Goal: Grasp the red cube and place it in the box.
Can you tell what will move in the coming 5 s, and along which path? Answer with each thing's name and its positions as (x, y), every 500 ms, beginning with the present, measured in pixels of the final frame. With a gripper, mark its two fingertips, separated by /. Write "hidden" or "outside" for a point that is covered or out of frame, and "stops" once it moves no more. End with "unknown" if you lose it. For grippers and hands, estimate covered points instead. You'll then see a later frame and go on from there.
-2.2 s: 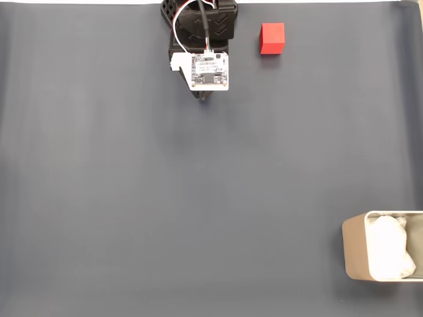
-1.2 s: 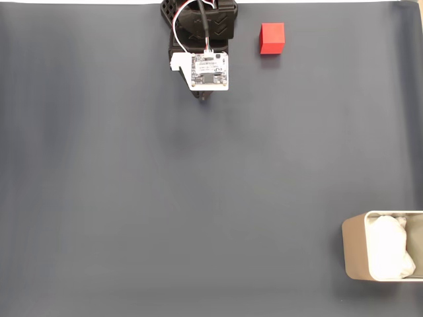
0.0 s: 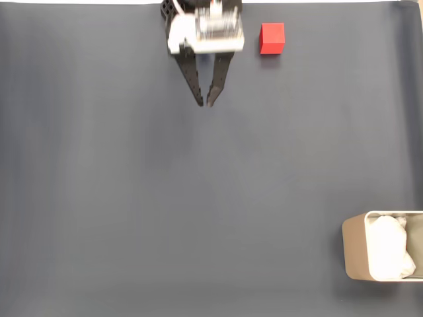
black robot gripper: (202, 106)/(210, 106) (201, 95)/(211, 96) (205, 112)/(215, 113) (245, 112)/(254, 111) (300, 86)/(306, 80) (304, 64)/(308, 52) (307, 41)/(309, 25) (308, 23)/(308, 2) (295, 25)/(293, 0) (284, 33)/(281, 2) (279, 44)/(276, 7)

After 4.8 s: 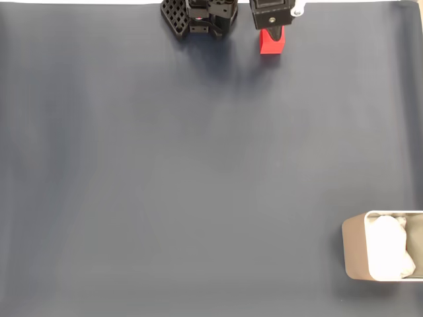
red cube: (272, 38) (272, 38) (272, 38) (272, 38) (272, 38) (272, 37) (271, 36) (271, 34) (271, 36) (290, 32) (320, 41)
black robot gripper: (277, 40)/(274, 4) (282, 49)/(278, 11) (279, 54)/(275, 15) (277, 55)/(274, 17) (276, 54)/(274, 18) (276, 53)/(274, 21) (277, 51)/(274, 24) (277, 50)/(274, 27) (276, 52)/(274, 28) (294, 48)/(295, 25) (325, 57)/(328, 33)

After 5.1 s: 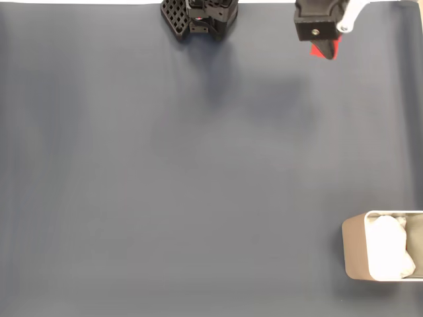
red cube: (327, 43) (337, 87) (356, 126) (370, 166) (386, 195) (391, 219) (402, 236) (412, 244) (412, 246) (406, 246) (397, 246)
black robot gripper: (330, 59)/(334, 36) (336, 104)/(348, 81) (350, 146)/(369, 123) (362, 186)/(385, 163) (377, 216)/(401, 193) (382, 240)/(406, 217) (392, 257)/(416, 234) (402, 265)/(422, 242) (403, 265)/(422, 244) (400, 266)/(422, 242) (400, 266)/(422, 235)

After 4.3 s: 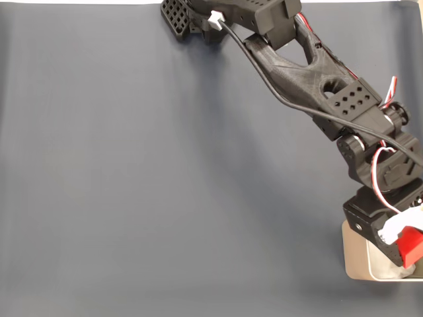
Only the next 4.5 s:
red cube: (410, 246) (400, 246) (391, 246) (383, 245) (384, 240) stops
black robot gripper: (400, 266)/(422, 245) (400, 266)/(422, 238) (400, 266)/(422, 231) (401, 265)/(422, 226) (401, 266)/(422, 226) (400, 267)/(422, 227) (386, 259)/(408, 222) (322, 216)/(339, 192) (257, 172)/(269, 162) (206, 137)/(213, 138)

